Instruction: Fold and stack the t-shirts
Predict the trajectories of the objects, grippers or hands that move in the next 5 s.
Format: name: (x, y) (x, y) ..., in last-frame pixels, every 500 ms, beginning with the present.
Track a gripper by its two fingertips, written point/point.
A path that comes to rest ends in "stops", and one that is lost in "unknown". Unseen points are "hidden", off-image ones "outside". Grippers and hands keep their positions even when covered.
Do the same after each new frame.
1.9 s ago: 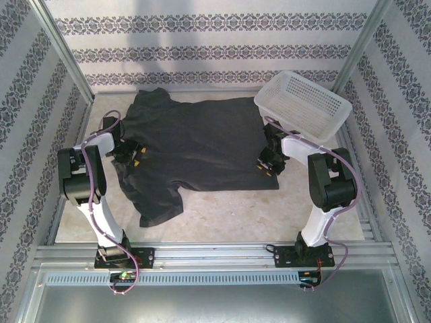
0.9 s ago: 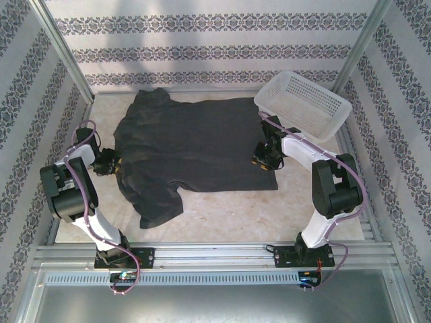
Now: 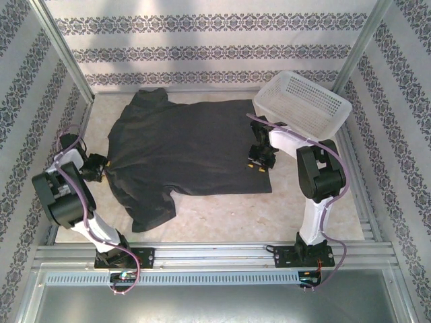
dark gray t-shirt: (182, 153) (182, 153) (182, 153) (182, 153) (182, 153) (182, 151) (183, 147) (184, 141) (185, 137) stops
robot's left gripper: (104, 175)/(108, 165) (126, 215)/(132, 204) (139, 234)/(146, 223) (145, 223)/(145, 223) (138, 208)/(138, 207) (134, 198)/(134, 198) (131, 157)/(131, 157) (129, 134)/(129, 134) (127, 130)/(127, 129) (121, 133)/(121, 133) (102, 143)/(108, 128)
robot's right gripper: (253, 166)/(260, 169) (248, 161)/(256, 165) (248, 176)/(256, 180) (260, 182)/(268, 189) (266, 185)/(273, 192) (267, 186)/(268, 186) (263, 161)/(263, 162) (261, 151)/(261, 151) (262, 146)/(262, 146) (262, 142)/(263, 142) (260, 134)/(268, 143)

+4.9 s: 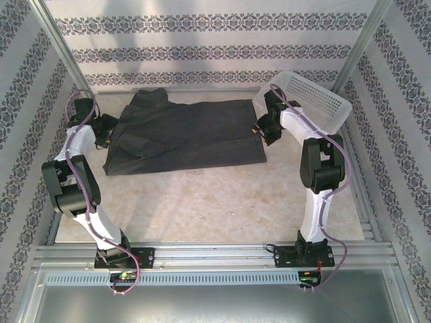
dark gray t-shirt: (184, 135) (184, 135) (183, 135) (186, 140) (189, 153) (190, 160) stops
robot's left gripper: (108, 139)/(114, 124) (109, 175)/(113, 165) (112, 178)/(114, 171) (112, 174)/(112, 174) (110, 196)/(110, 196) (106, 194)/(108, 182) (143, 198)/(144, 185) (145, 192)/(146, 182) (147, 175)/(147, 175) (166, 155)/(166, 155) (157, 144)/(165, 138)
robot's right gripper: (257, 132)/(265, 141) (262, 157)/(270, 165) (260, 158)/(267, 164) (264, 162)/(264, 162) (274, 189)/(275, 189) (263, 172)/(272, 177) (211, 158)/(219, 162) (211, 158)/(218, 162) (212, 159)/(218, 162) (217, 155)/(223, 159) (219, 161)/(224, 164)

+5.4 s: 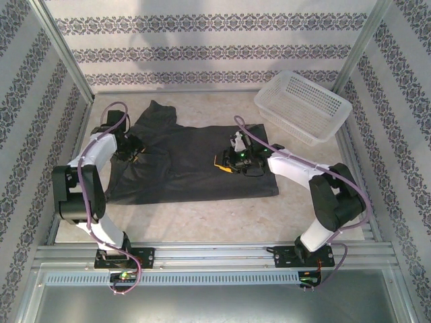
dark gray t-shirt: (190, 160) (190, 160) (190, 160) (190, 160) (190, 160) (190, 160) (190, 160) (190, 160) (189, 162) (187, 173) (187, 177)
white plastic basket: (303, 108) (303, 108) (303, 108) (303, 108) (303, 108) (303, 108) (304, 108) (312, 108) stops
robot's left gripper: (137, 156)/(142, 151) (143, 145)/(143, 145) (137, 149)/(144, 143) (165, 158)/(166, 157) (169, 163)/(174, 160) (146, 161)/(152, 154) (137, 173)/(141, 164) (135, 179)/(139, 171) (134, 182)/(138, 174) (127, 198)/(131, 191) (123, 194)/(127, 187)
robot's right gripper: (215, 163)/(220, 166) (214, 163)/(220, 166) (215, 163)/(220, 166) (217, 160)/(221, 162) (218, 159)/(222, 161) (245, 134)/(250, 138) (266, 114)/(270, 119) (247, 141)/(253, 146) (251, 173)/(257, 178) (253, 194)/(259, 200) (257, 181)/(263, 187)

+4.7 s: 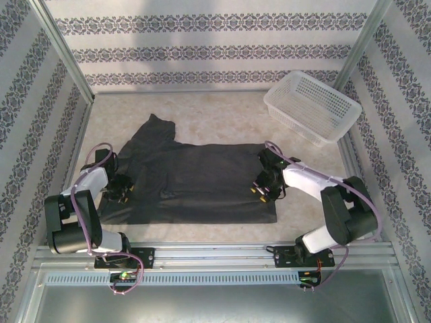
robot's left gripper: (126, 198)/(130, 190) (120, 192)/(125, 185) (121, 177)/(127, 169) (129, 143)/(133, 136) (132, 129)/(136, 122) (133, 119)/(137, 113) (141, 112)/(148, 106) (148, 118)/(150, 117) (149, 120)/(149, 120) (149, 116)/(149, 116) (147, 111)/(147, 111)
robot's right gripper: (256, 191)/(262, 197) (259, 176)/(264, 183) (266, 180)/(270, 184) (249, 141)/(256, 144) (258, 138)/(265, 140) (257, 136)/(264, 139) (258, 139)/(258, 139) (257, 140)/(258, 140) (255, 134)/(262, 136) (258, 138)/(264, 140) (262, 134)/(262, 134)

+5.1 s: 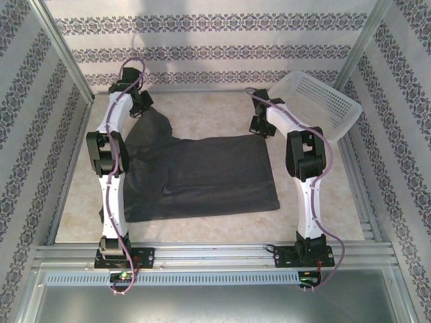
dark gray t-shirt: (188, 173) (188, 174) (189, 181) (190, 187) (190, 190) stops
robot's left gripper: (146, 109)/(146, 109) (142, 117)/(142, 117) (128, 142)/(128, 141) (111, 178)/(111, 178) (106, 190)/(106, 190) (114, 210)/(114, 210) (115, 210)/(115, 209) (115, 208)/(115, 208) (115, 206)/(116, 205) stops
robot's right gripper: (262, 134)/(263, 134) (259, 132)/(259, 132) (264, 141)/(264, 141) (271, 163)/(272, 163) (275, 166)/(275, 166) (276, 177)/(277, 177) (274, 179)/(277, 180) (269, 174)/(274, 179) (269, 178)/(271, 182) (273, 183)/(273, 183) (273, 191)/(276, 195)

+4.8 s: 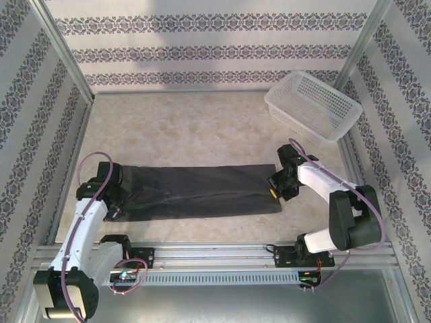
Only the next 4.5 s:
dark gray t-shirt: (192, 192) (192, 192) (192, 192) (191, 187) (191, 175) (191, 162) stops
robot's left gripper: (117, 204)/(117, 204) (112, 199)/(119, 188) (126, 169)/(129, 164) (121, 171)/(123, 168) (119, 151)/(124, 143) (138, 157)/(144, 149) (142, 165)/(148, 159) (150, 163)/(150, 163) (159, 168)/(159, 168) (161, 175)/(161, 175)
robot's right gripper: (275, 194)/(275, 194) (270, 177)/(274, 181) (255, 175)/(258, 177) (258, 170)/(261, 173) (253, 137)/(257, 141) (224, 129)/(231, 134) (224, 140)/(231, 145) (225, 141)/(231, 145) (226, 143)/(232, 147) (227, 146)/(232, 151)

